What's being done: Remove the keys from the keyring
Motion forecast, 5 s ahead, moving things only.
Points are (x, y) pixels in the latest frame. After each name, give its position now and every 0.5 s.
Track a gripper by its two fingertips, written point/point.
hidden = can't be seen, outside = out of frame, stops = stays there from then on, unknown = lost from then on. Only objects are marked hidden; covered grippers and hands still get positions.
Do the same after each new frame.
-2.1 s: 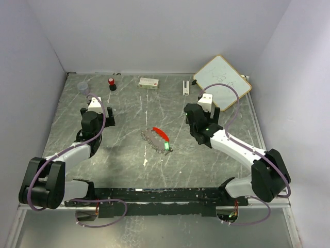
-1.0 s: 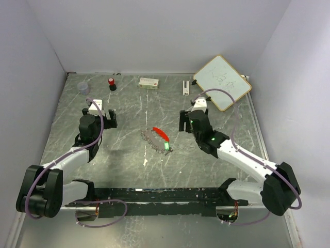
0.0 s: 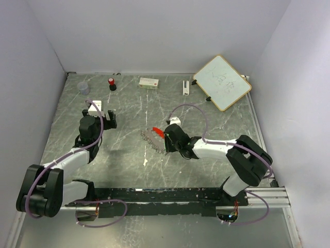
robot's right gripper: (166, 145)/(172, 144) (164, 145)/(170, 144) (165, 144)/(166, 144) (165, 144)/(166, 144) (163, 145)/(168, 143) (159, 144)/(169, 141) (158, 144)/(166, 141) (160, 146)/(166, 144) (164, 144)/(165, 144) (166, 139)/(167, 138) (164, 140)/(168, 139)

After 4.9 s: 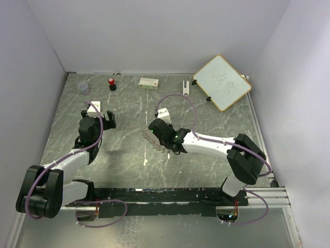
metal keyring plate with red handle: (157, 139) (157, 139) (157, 139) (157, 139) (157, 139) (157, 139) (157, 139) (157, 139) (157, 139) (159, 135) (158, 132)
robot's right gripper: (164, 136)/(166, 136) (164, 149)/(169, 147) (166, 150)/(170, 148) (165, 149)/(168, 148) (161, 146)/(165, 144) (162, 145)/(165, 143) (164, 147)/(166, 145) (164, 148)/(168, 147) (165, 148)/(168, 146) (164, 144)/(165, 143) (158, 128)/(159, 127)

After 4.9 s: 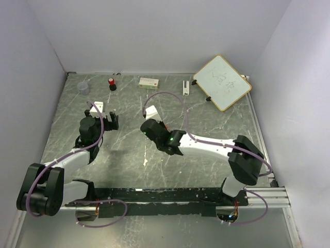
metal keyring plate with red handle: (158, 132) hidden (155, 130) (154, 130) (153, 129) (151, 128) (151, 127) stops
robot's left gripper: (102, 114)/(118, 116) (125, 109)/(139, 118) (136, 110)/(148, 122) (144, 117)/(155, 130) (144, 118)/(153, 128) (145, 120)/(152, 127) (147, 122)/(147, 122) (142, 118)/(147, 124) (141, 117)/(149, 126) (140, 118)/(149, 127) (139, 116)/(146, 123)
robot's right gripper: (158, 130)/(159, 129) (153, 116)/(154, 115) (155, 116)/(155, 116) (153, 116)/(154, 116) (152, 117)/(153, 117) (149, 119)/(150, 118) (149, 118)/(150, 118) stops

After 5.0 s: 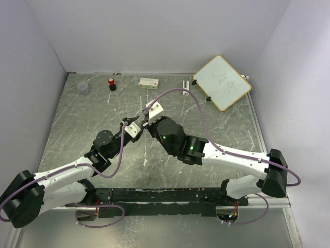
metal keyring plate with red handle: (148, 126) (147, 125) (144, 118) (143, 108) (145, 112) (148, 114) (149, 115) stops
key with green tag: hidden hidden hidden hidden hidden hidden hidden (151, 127) (152, 126) (153, 126) (154, 120)
robot's left gripper: (139, 116)/(146, 123) (144, 120)/(145, 120) (144, 118)/(144, 118) (141, 110)/(141, 110) (145, 115)/(145, 115) (146, 115)/(146, 115) (147, 118)/(147, 118) (148, 120)/(148, 120) stops
robot's right gripper: (148, 116)/(149, 116) (146, 117)/(147, 117) (146, 114)/(148, 113) (155, 116)/(172, 109) (169, 117)/(183, 110) (159, 127)/(167, 117) (155, 129)/(161, 117) (152, 129)/(156, 117) (149, 128)/(151, 120) (148, 129)/(151, 120) (150, 122)/(151, 121)

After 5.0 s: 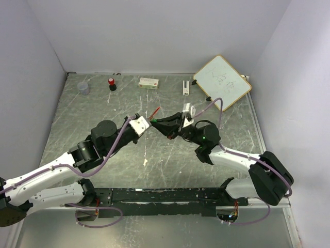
metal keyring plate with red handle: (151, 117) (144, 111) (149, 121) (154, 131) (164, 141) hidden hidden hidden (157, 136) (158, 136) hidden
key with green tag: (154, 120) (152, 107) hidden hidden hidden hidden hidden hidden hidden hidden hidden
robot's left gripper: (149, 121)/(149, 121) (141, 115)/(142, 115) (134, 110)/(139, 113) (132, 106)/(147, 116) (140, 111)/(151, 120) (147, 116)/(154, 123) (146, 114)/(154, 122) (145, 112)/(154, 120) (146, 112)/(158, 122) stops
robot's right gripper: (150, 122)/(151, 121) (151, 108)/(152, 107) (159, 114)/(160, 114) (165, 121)/(166, 120) (163, 120)/(164, 119) (163, 120)/(164, 120) stops

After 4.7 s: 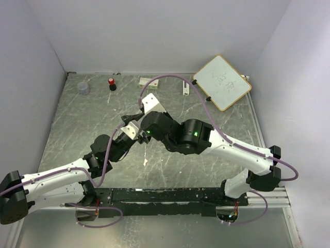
metal keyring plate with red handle: hidden hidden (157, 141) hidden (153, 139) (154, 141) (152, 140) (148, 137) (146, 134) (142, 135) (138, 136)
robot's left gripper: (146, 112)/(157, 123) (146, 112)/(158, 122) (147, 112)/(158, 122) (148, 112)/(158, 122) (147, 114)/(157, 124) (150, 115)/(158, 124) (155, 120)/(156, 121) (153, 117)/(153, 117) (149, 114)/(149, 114) (143, 115)/(143, 115) (138, 114)/(138, 114)
robot's right gripper: (162, 122)/(163, 122) (161, 123)/(163, 122) (161, 124)/(162, 123) (160, 125)/(161, 124) (159, 126)/(160, 125) (158, 126)/(159, 125) (157, 125)/(158, 124) (158, 124)/(159, 123) (157, 127)/(158, 126) (149, 128)/(150, 128) (142, 128)/(143, 127)

